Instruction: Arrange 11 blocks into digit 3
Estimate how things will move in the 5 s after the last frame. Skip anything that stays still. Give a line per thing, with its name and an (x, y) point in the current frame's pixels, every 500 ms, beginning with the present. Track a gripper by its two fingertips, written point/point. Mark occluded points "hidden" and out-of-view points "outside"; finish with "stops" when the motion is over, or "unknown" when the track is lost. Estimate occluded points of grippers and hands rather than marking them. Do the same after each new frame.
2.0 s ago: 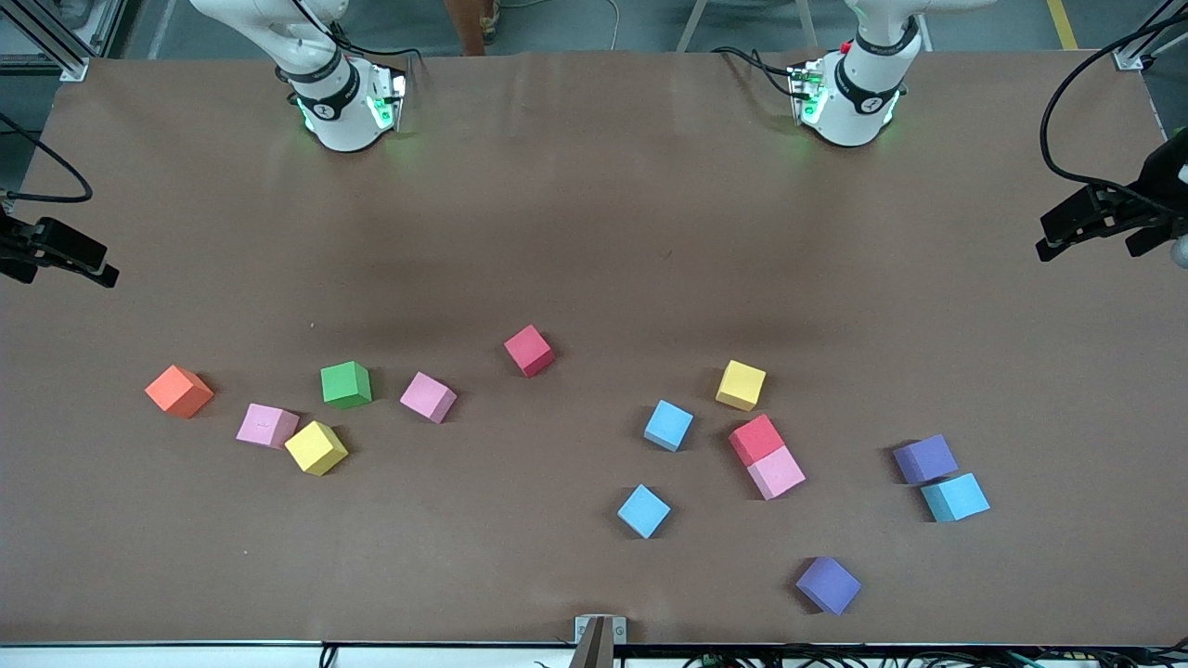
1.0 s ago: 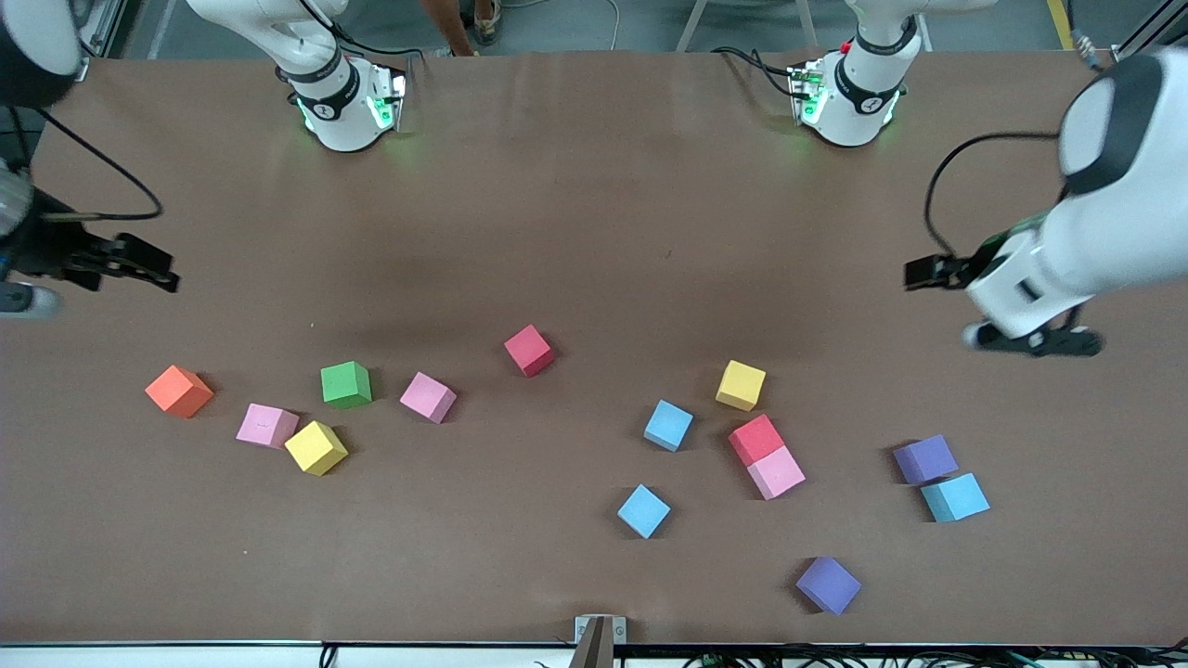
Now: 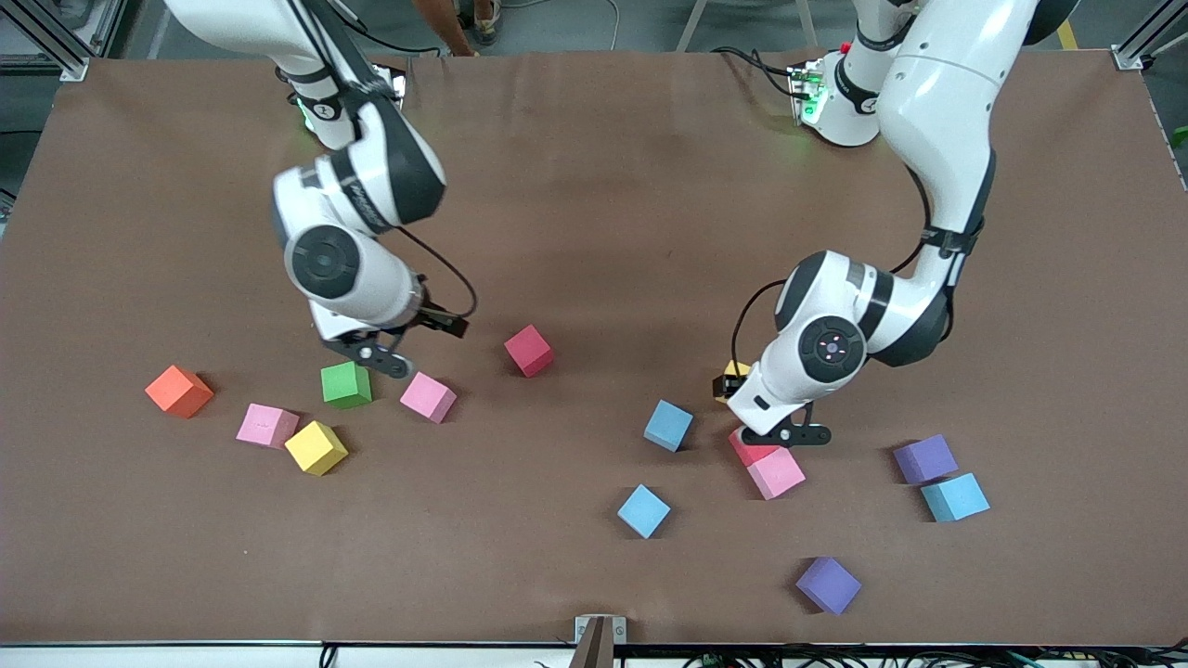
yellow cube: (741, 384) (741, 384) hidden hidden hidden (646, 255) (620, 230) (604, 222) stops
crimson cube: (529, 351) (529, 351) (529, 351) (529, 351) (529, 351) (529, 348) (521, 342) (493, 342) (477, 332) (461, 322) (470, 300)
robot's left gripper: (727, 394)/(779, 393) (718, 397)/(769, 397) (709, 384)/(759, 386) (719, 385)/(750, 385) (665, 322)/(696, 316) (618, 246)/(647, 239) (594, 234)/(622, 228) (583, 221)/(611, 215) (584, 218)/(609, 214) (577, 219)/(614, 212) (571, 221)/(615, 212)
robot's right gripper: (408, 305)/(457, 327) (485, 322)/(520, 355) (503, 331)/(533, 368) (514, 327)/(544, 363) (518, 332)/(542, 362) (522, 349)/(531, 360) (519, 339)/(529, 350) (479, 339)/(491, 349) (473, 326)/(482, 339) (436, 321)/(443, 335) (466, 291)/(470, 305)

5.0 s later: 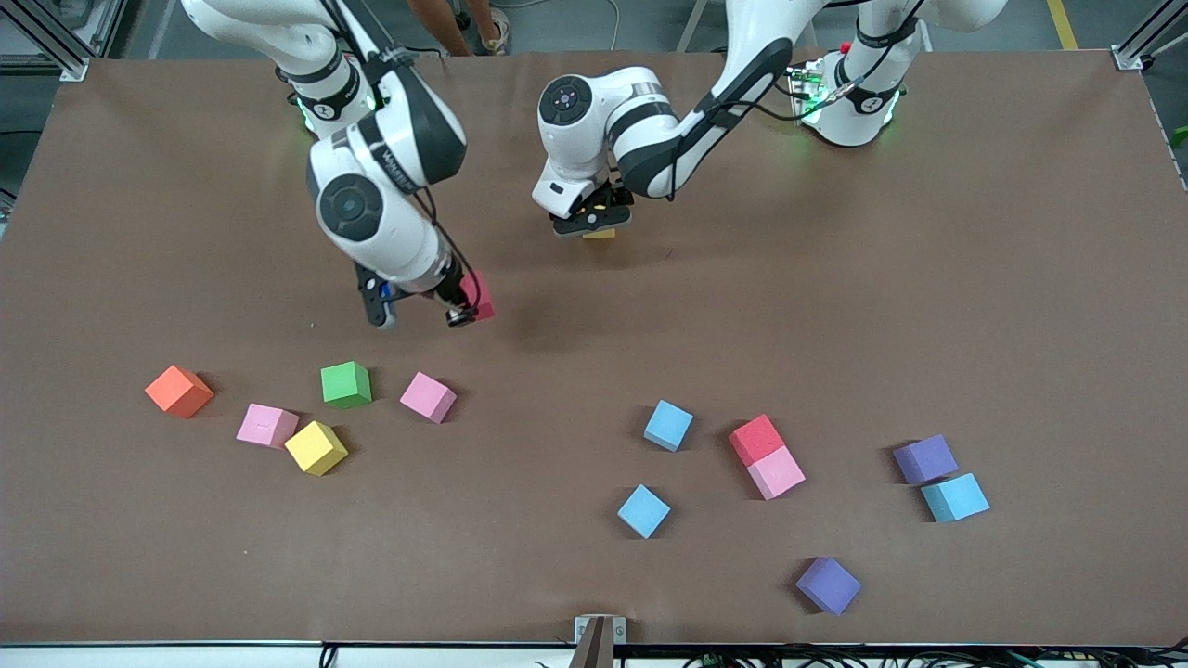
crimson cube: (472, 299) (473, 273) (503, 253) (531, 239) (545, 235) (550, 231) (556, 224) stops
red cube: (755, 442) (755, 442) (755, 442) (755, 442) (755, 439) (752, 423) hidden hidden (726, 327) (732, 309) (721, 269)
robot's left gripper: (571, 223)/(615, 214) (640, 321)/(684, 300) (745, 417)/(786, 389) (740, 454)/(779, 427) (743, 455)/(772, 435) (744, 419)/(765, 400) (716, 348)/(727, 321) (703, 318)/(704, 291) (744, 349)/(741, 319) (741, 323)/(741, 292) (733, 282)/(733, 252)
robot's right gripper: (468, 289)/(472, 303) (469, 265)/(471, 279) (501, 244)/(502, 258) (525, 233)/(526, 245) (542, 229)/(541, 241) (548, 222)/(547, 234) (553, 215)/(552, 227) (558, 211)/(557, 223) (564, 210)/(563, 222) (562, 202)/(558, 234) (565, 203)/(560, 244)

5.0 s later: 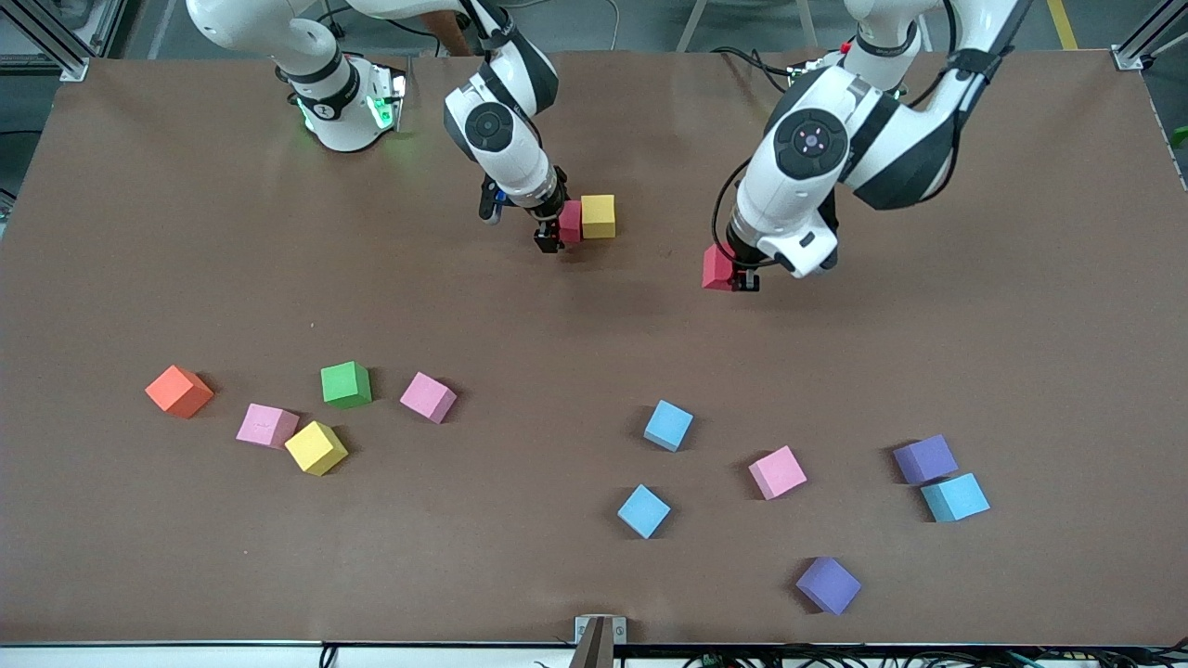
red cube: (720, 267) (696, 221) (683, 241) (654, 219) (645, 200) (648, 217) (636, 215) stops
robot's left gripper: (733, 281)/(732, 251) (703, 234)/(703, 207) (688, 251)/(685, 226) (660, 230)/(659, 205) (647, 204)/(646, 180) (651, 227)/(649, 203) (639, 222)/(638, 200) stops
robot's right gripper: (566, 203)/(560, 244) (566, 195)/(561, 239) (543, 205)/(535, 252) (471, 264)/(475, 313) (392, 344)/(415, 388) (390, 371)/(422, 408) (390, 387)/(424, 421) (401, 388)/(435, 420) stops

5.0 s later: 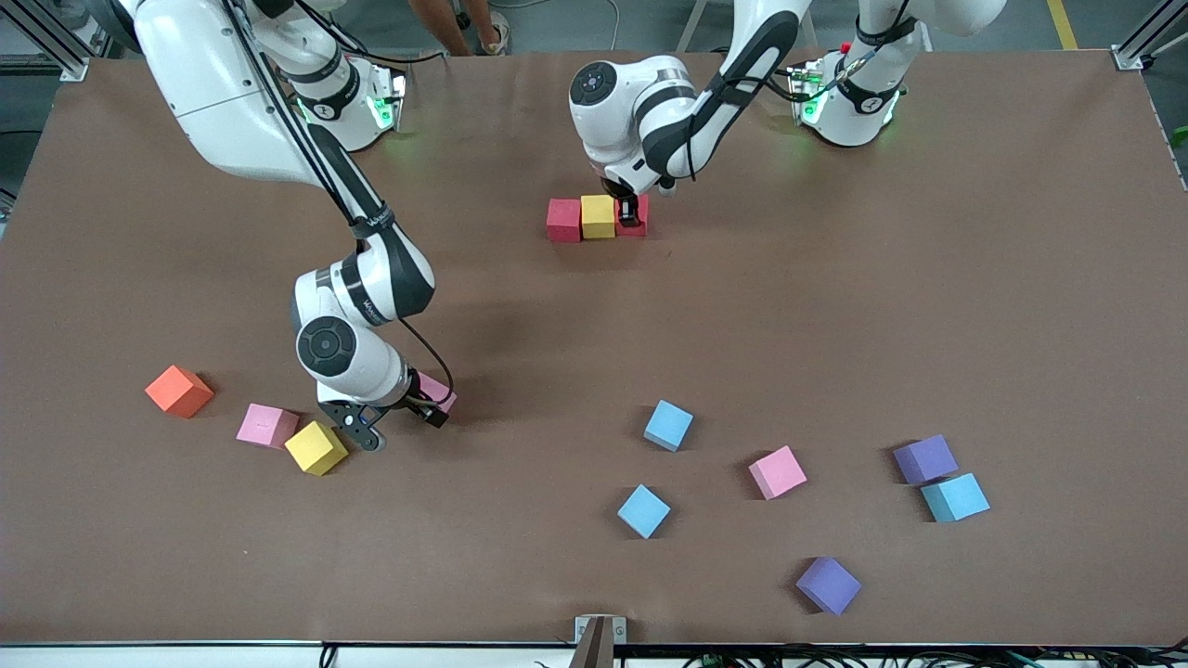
pink cube: (429, 397) (429, 397) (434, 396) (469, 376) (511, 340) (540, 303) (553, 275) (559, 267) (561, 261) stops
robot's left gripper: (634, 223)/(634, 201) (636, 237)/(634, 198) (634, 232)/(633, 192) (651, 249)/(650, 206) (747, 330)/(745, 278) (864, 381)/(883, 328) (948, 400)/(988, 362) (945, 407)/(992, 382) (928, 436)/(971, 413) (916, 460)/(958, 438) (913, 470)/(954, 448)
robot's right gripper: (405, 386)/(438, 415) (414, 392)/(437, 409) (419, 396)/(438, 405) (465, 377)/(484, 382) (511, 333)/(529, 334) (529, 301)/(547, 301) (542, 276)/(559, 275) (545, 267)/(562, 265) (551, 263)/(568, 261) stops

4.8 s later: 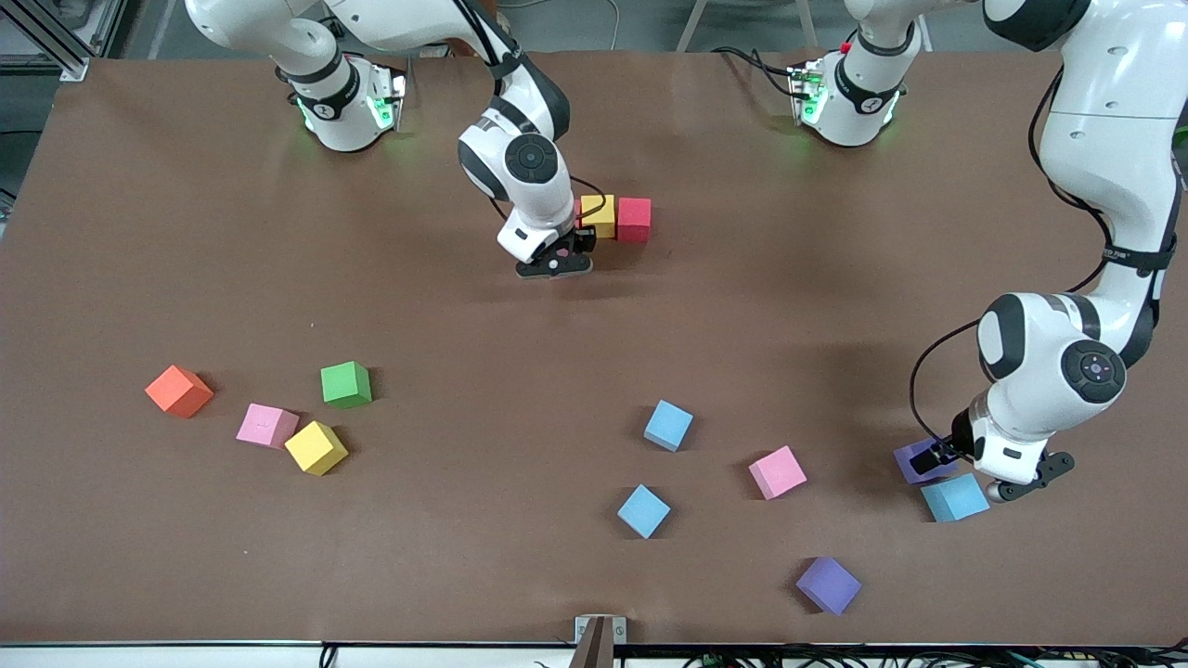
purple cube: (924, 460) (933, 463) (959, 457) (992, 419) (981, 376) (946, 366) (929, 373) (931, 384) (930, 390) (887, 383) (885, 380)
robot's left gripper: (919, 469)/(960, 447) (913, 470)/(946, 452) (945, 473)/(969, 458) (992, 424)/(1021, 407) (968, 384)/(996, 361) (936, 381)/(961, 356) (926, 392)/(940, 360) (935, 407)/(932, 372) (942, 409)/(933, 374) (894, 403)/(888, 367) (888, 401)/(882, 366)
robot's right gripper: (554, 259)/(571, 257) (555, 257)/(571, 255) (556, 254)/(572, 252) (557, 251)/(573, 249) (558, 248)/(575, 246) (545, 245)/(584, 241) (537, 265)/(584, 264) (404, 346)/(450, 366) (317, 382)/(366, 387) stops

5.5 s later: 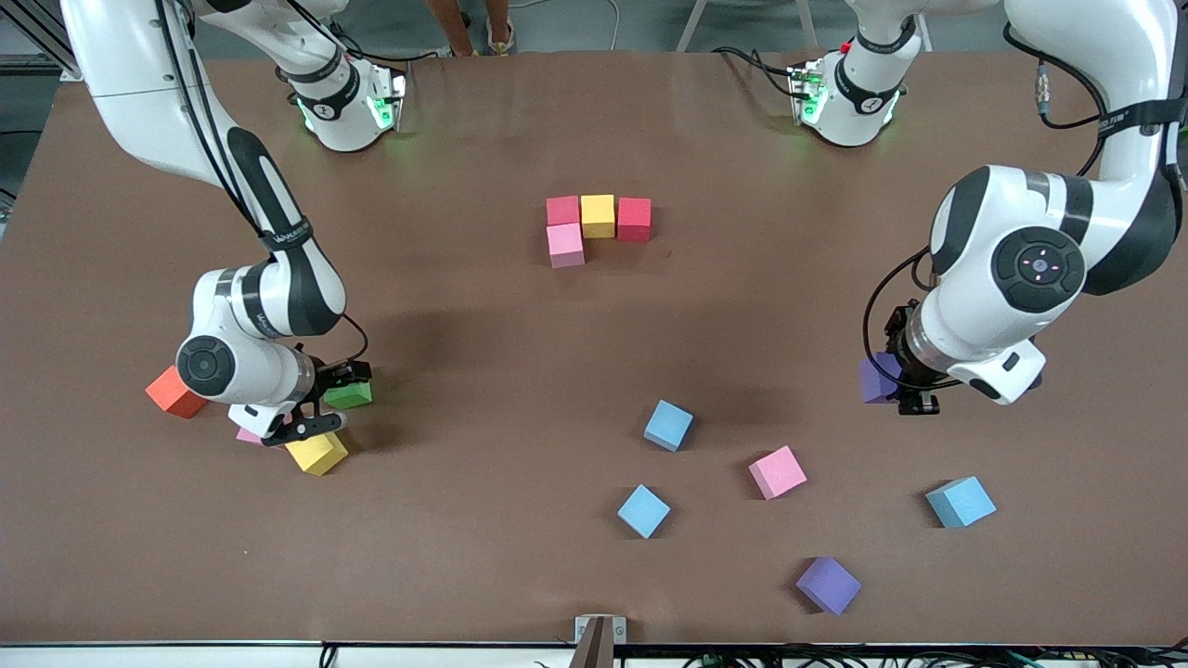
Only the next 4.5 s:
green cube: (345, 384) (346, 384) (383, 391) (472, 357) (540, 318) (557, 304) (563, 296) (566, 293) stops
robot's right gripper: (317, 391)/(364, 378) (337, 387)/(360, 381) (362, 398)/(378, 394) (474, 355)/(491, 351) (530, 314)/(548, 310) (552, 291)/(569, 288) (551, 290)/(568, 287) (555, 286)/(572, 283) stops

